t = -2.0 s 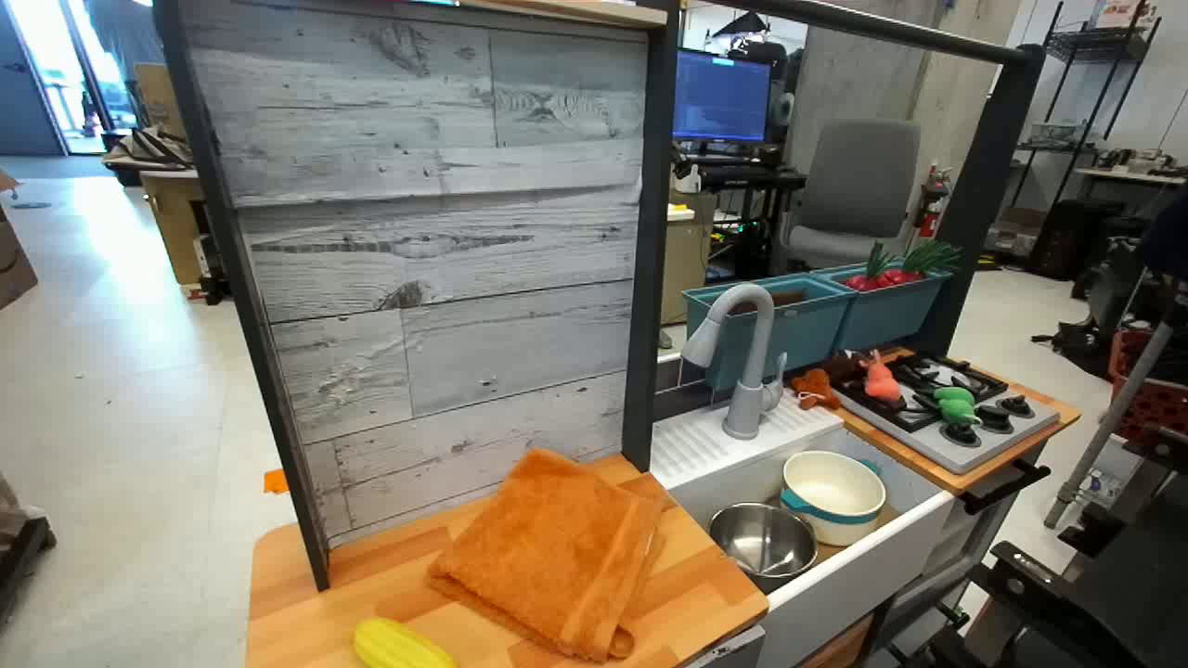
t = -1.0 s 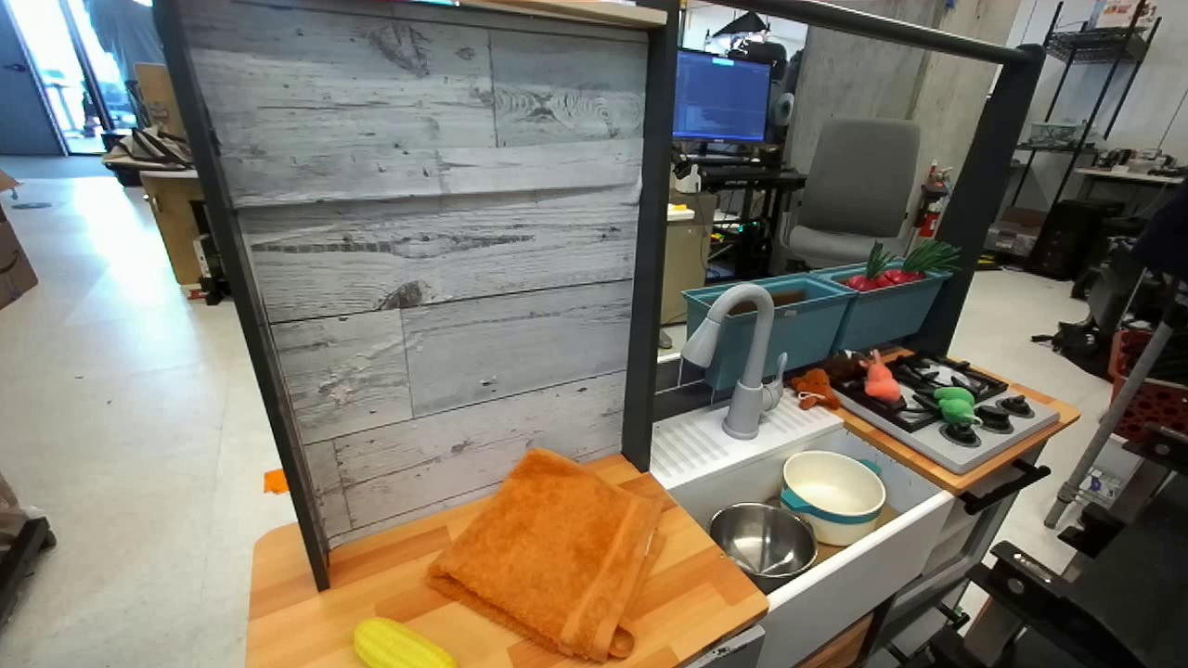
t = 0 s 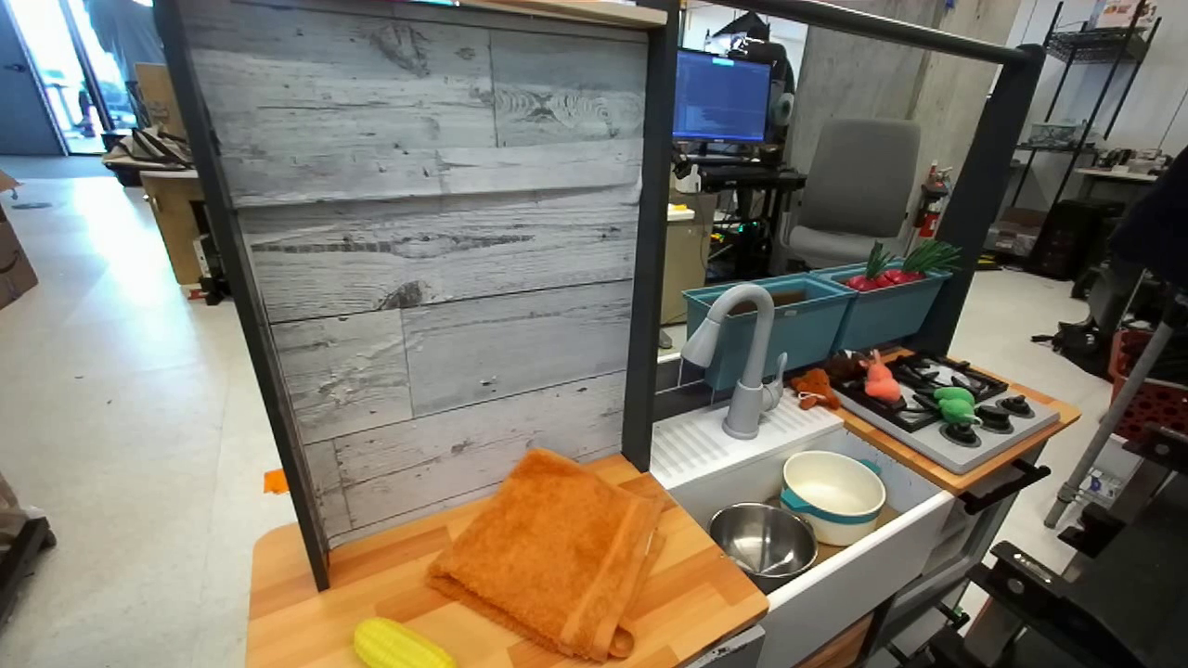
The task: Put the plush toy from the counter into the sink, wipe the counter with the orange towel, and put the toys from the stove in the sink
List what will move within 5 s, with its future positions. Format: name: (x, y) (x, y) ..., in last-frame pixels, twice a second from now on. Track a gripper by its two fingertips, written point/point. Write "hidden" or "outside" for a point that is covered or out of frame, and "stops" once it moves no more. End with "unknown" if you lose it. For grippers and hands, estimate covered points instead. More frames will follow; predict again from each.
gripper: outside outside outside (1060, 186)/(1027, 171) (1051, 216)/(1036, 212) (837, 256)/(771, 267) (776, 451)/(698, 496) (785, 434)/(708, 475) (735, 442)/(645, 478) (594, 576)/(479, 637) (552, 582)/(450, 660)

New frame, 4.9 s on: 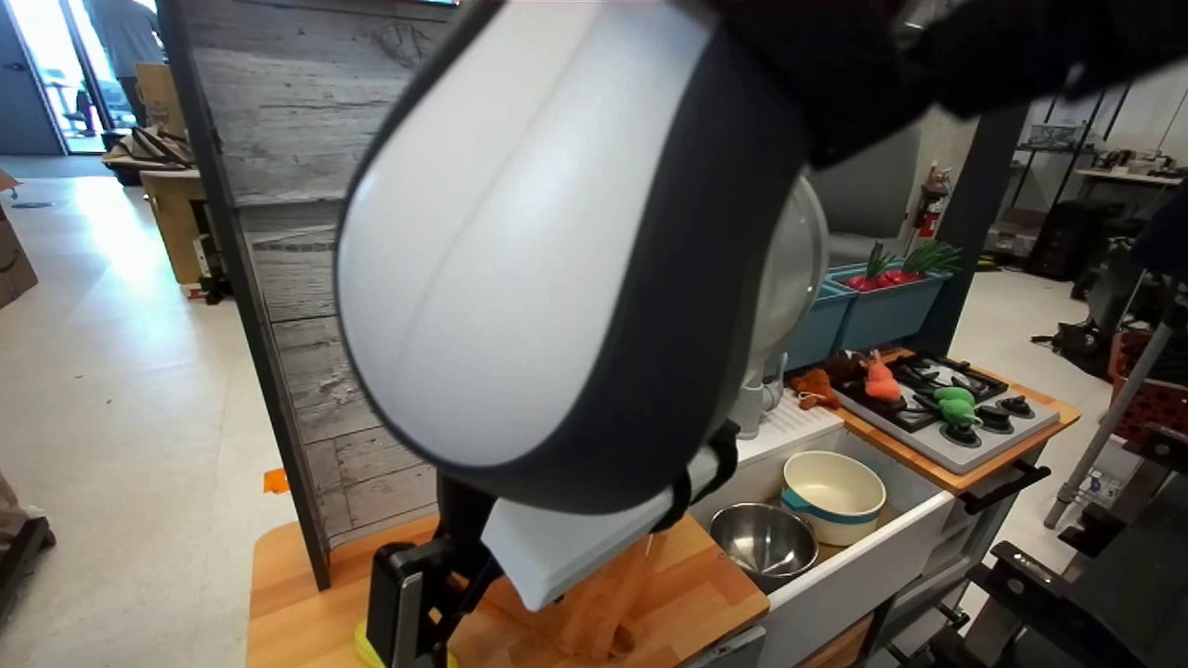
yellow plush corn: (405, 651) (405, 651) (405, 651) (405, 651) (404, 652) (412, 637) (466, 545) (665, 504) (787, 508) (794, 522) (768, 536)
gripper: (548, 594)/outside (570, 506)/(493, 580) (573, 510)/(492, 583) (490, 571)/(394, 659) (454, 613)/outside (401, 640)/outside (445, 535)/(411, 560) (678, 483)/(653, 497) (804, 488)/(779, 496) (802, 493)/(776, 495) (783, 504)/(745, 507)

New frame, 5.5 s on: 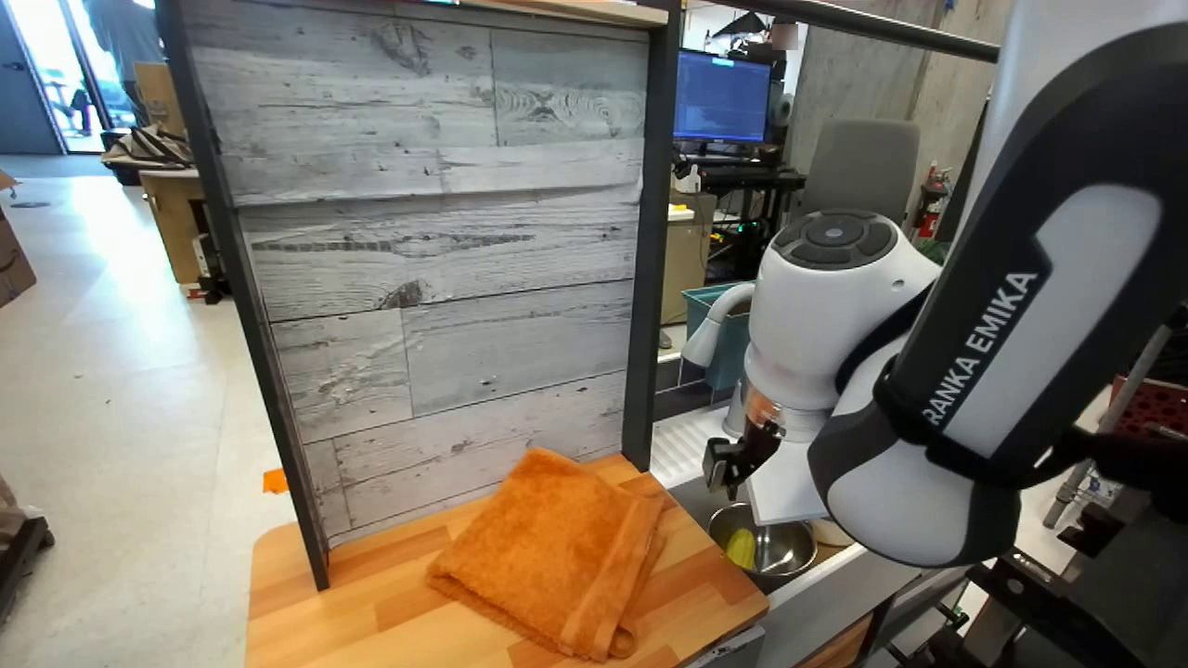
orange towel: (551, 553) (551, 553) (551, 553) (551, 553) (553, 556) (561, 574) (561, 581) (561, 584) hidden (479, 607) (578, 571)
gripper: (805, 480)/(733, 491) (872, 442)/(797, 469) (778, 448)/(711, 478) (597, 468)/(522, 487) (576, 509)/(496, 530) (616, 577)/(535, 607) (604, 597)/(521, 632) (602, 604)/(518, 641) (482, 640)/outside (514, 605)/outside (671, 530)/(599, 565)

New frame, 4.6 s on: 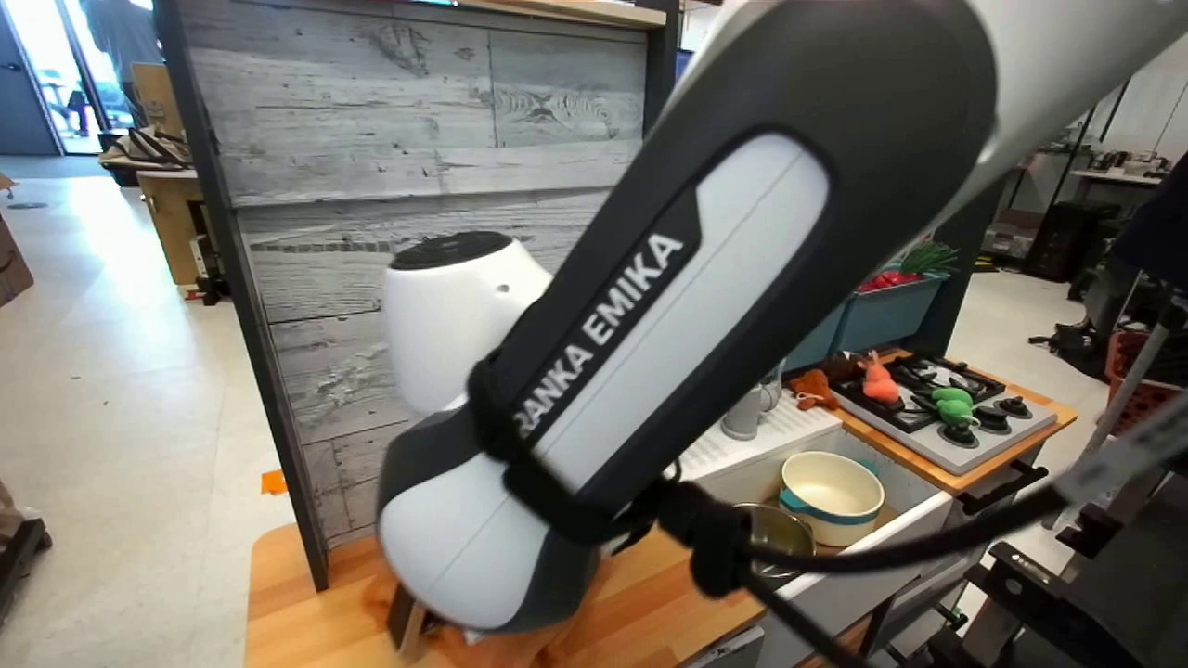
orange towel: (479, 607) (603, 562) (618, 565) (607, 580) (596, 595) (561, 601) (523, 606) (594, 581) (688, 553) stops
gripper: (548, 579)/(465, 635) (675, 535)/(603, 570) (565, 639)/outside outside (620, 612)/(530, 652) (672, 579)/(590, 611) (570, 613)/(476, 649) (634, 580)/(548, 602) (727, 547)/(652, 579) (716, 541)/(650, 588) (715, 541)/(672, 574)

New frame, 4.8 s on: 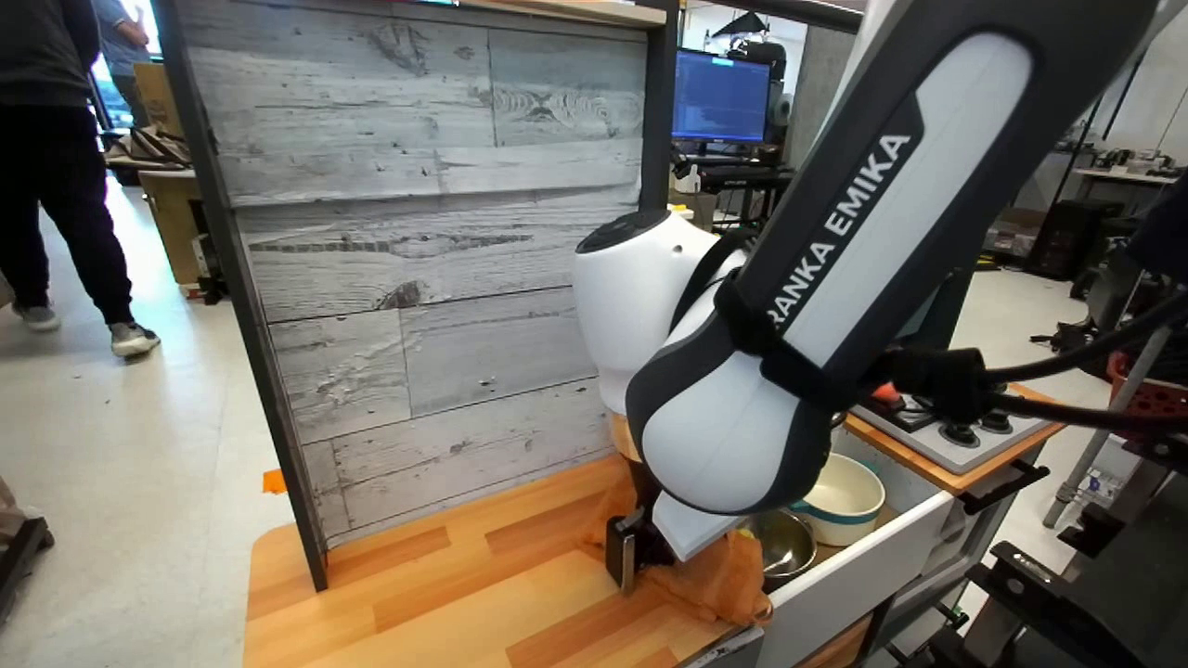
orange towel: (679, 560) (681, 553) hidden hidden hidden hidden hidden (473, 620) (512, 599) (568, 573) (633, 549)
gripper: (716, 541)/(666, 578) (715, 540)/(680, 566) (556, 582)/(541, 591) outside (374, 660)/outside (473, 595)/(456, 606) (520, 591)/(469, 626) (551, 641)/outside outside (687, 526)/(613, 555) (713, 544)/(639, 586)

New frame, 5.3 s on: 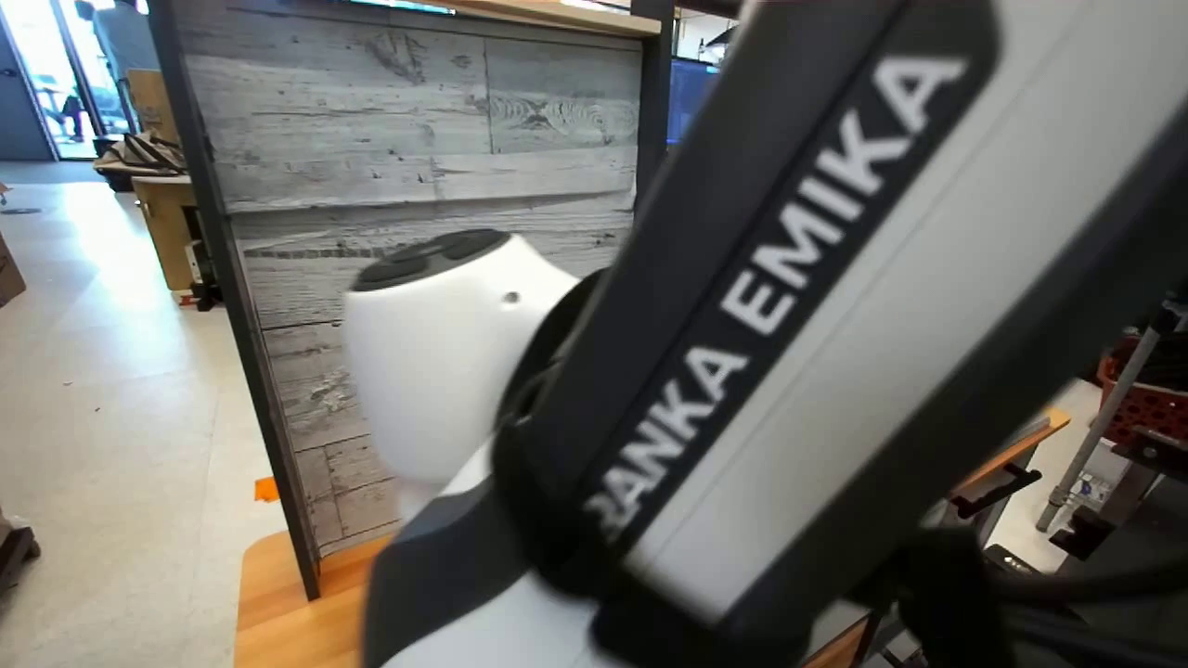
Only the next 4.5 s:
orange towel: hidden (525, 640) (547, 582) (563, 549) (568, 551) (573, 553) (576, 556) (580, 560) (575, 585) hidden
gripper: (594, 642)/outside outside (692, 529)/(614, 554) (521, 635)/(413, 665) (522, 653)/outside (673, 531)/(593, 552) outside (627, 596)/(537, 647) (687, 533)/(604, 571) outside

